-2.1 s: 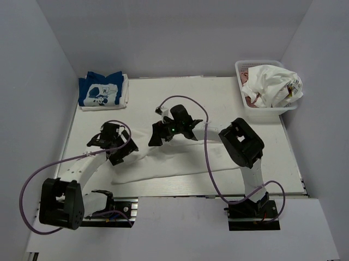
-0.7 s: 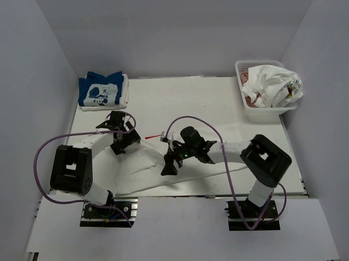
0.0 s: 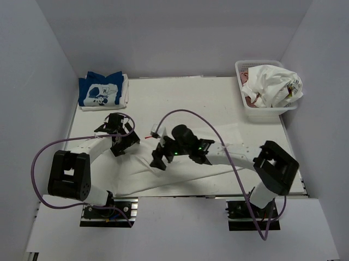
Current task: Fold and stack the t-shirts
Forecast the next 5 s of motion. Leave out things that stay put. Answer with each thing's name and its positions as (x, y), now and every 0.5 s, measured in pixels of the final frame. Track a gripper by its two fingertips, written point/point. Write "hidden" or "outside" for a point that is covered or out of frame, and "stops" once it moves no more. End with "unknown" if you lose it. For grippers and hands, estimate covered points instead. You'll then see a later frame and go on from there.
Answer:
white t-shirt with red print: (176, 160) (176, 160) (176, 160) (177, 159) (179, 159) (183, 149) (179, 138) (171, 132) stops
robot's left gripper: (124, 152)/(138, 142) (124, 153)/(138, 143) (125, 153)/(139, 143) (125, 153)/(139, 144) (136, 151)/(150, 142) (143, 159)/(157, 150) (162, 98)/(176, 92) (170, 90)/(183, 85) (164, 85)/(178, 80) (141, 145)/(156, 139) (141, 182)/(156, 174)
robot's right gripper: (150, 165)/(156, 150) (147, 167)/(153, 158) (154, 173)/(156, 168) (162, 189)/(169, 172) (176, 150)/(191, 144) (200, 135)/(216, 136) (179, 165)/(193, 159) (170, 188)/(180, 178) (170, 171)/(181, 160) (188, 174)/(203, 170) (190, 182)/(205, 180)

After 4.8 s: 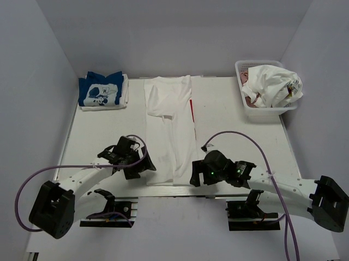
white t-shirt with red print: (171, 132) (171, 132) (171, 132) (170, 123) (170, 115) stops
robot's left gripper: (140, 176)/(155, 169) (144, 186)/(155, 181) (150, 184)/(151, 184) (154, 164)/(154, 164) (154, 132)/(154, 132) (151, 126)/(152, 126) (142, 111)/(156, 102) (137, 146)/(152, 138) (136, 135)/(150, 127) (140, 127)/(150, 122) (145, 124)/(145, 124)
robot's right gripper: (190, 181)/(205, 178) (190, 184)/(205, 181) (192, 183)/(194, 182) (190, 163)/(190, 163) (189, 131)/(189, 131) (186, 120)/(186, 120) (178, 105)/(191, 104) (189, 129)/(205, 129) (185, 126)/(200, 125) (180, 114)/(192, 112) (185, 114)/(185, 114)

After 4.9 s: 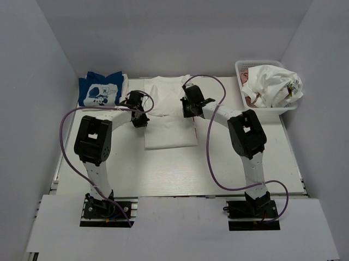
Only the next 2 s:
robot's left gripper: (145, 125)/(145, 125) (147, 114)/(147, 114) (148, 114)/(148, 114) (140, 118)/(153, 113) (133, 130)/(149, 122)
robot's right gripper: (185, 114)/(185, 114) (188, 108)/(188, 108) (192, 106)/(192, 106) (186, 108)/(200, 107) (192, 126)/(206, 126)

